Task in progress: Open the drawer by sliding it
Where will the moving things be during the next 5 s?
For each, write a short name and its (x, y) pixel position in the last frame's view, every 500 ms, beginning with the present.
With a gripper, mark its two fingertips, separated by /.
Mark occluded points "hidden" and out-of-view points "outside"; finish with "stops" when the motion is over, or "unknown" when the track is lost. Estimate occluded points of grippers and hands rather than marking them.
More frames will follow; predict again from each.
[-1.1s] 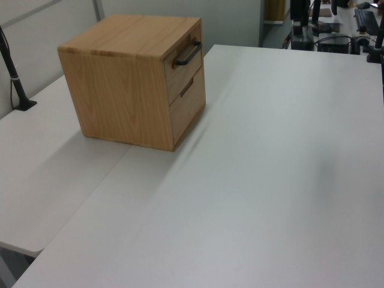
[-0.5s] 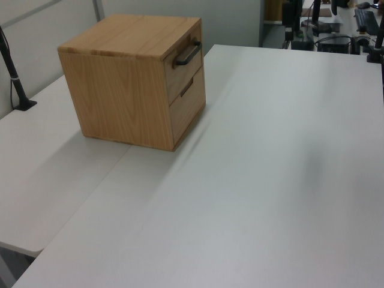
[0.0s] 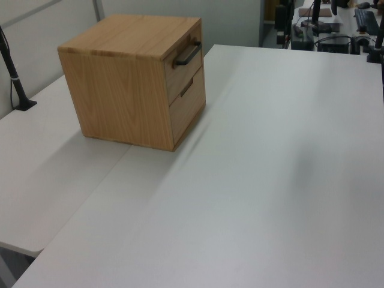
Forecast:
wooden drawer with black handle: (152, 62) (152, 62) (152, 62) (152, 62) (152, 62) (153, 62) (155, 62) (171, 64) (200, 67) (217, 69) (221, 70)
gripper: (287, 35)/(281, 44) (276, 37)/(266, 44) (262, 35)/(236, 31) (232, 40)/(209, 27) (221, 52)/(202, 38) (206, 62)/(192, 51) (198, 55)/(195, 52) (212, 56)/(208, 53) (251, 59)/(247, 57) (271, 62)/(265, 60) (305, 57)/(281, 56)

